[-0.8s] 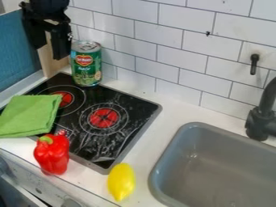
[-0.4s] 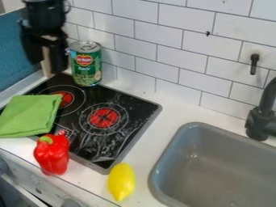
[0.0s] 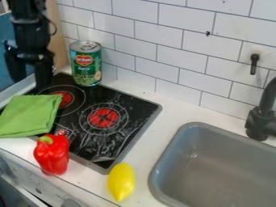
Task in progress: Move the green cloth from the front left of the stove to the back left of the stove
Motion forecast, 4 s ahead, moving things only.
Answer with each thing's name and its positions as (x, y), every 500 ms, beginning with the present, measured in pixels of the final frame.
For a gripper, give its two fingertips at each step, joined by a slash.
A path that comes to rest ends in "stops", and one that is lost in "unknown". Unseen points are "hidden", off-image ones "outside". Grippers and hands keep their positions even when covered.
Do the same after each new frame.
green cloth: (28, 116) (28, 116) (28, 116) (28, 116) (26, 116) (29, 108) (33, 95) (36, 91) (37, 91)
black robot gripper: (18, 80)/(43, 89) (8, 100)/(36, 105) (2, 109)/(27, 113) (2, 112)/(28, 115) (3, 116)/(29, 119) (6, 109)/(32, 113) (13, 94)/(36, 99) (13, 81)/(36, 88) (6, 66)/(30, 74)

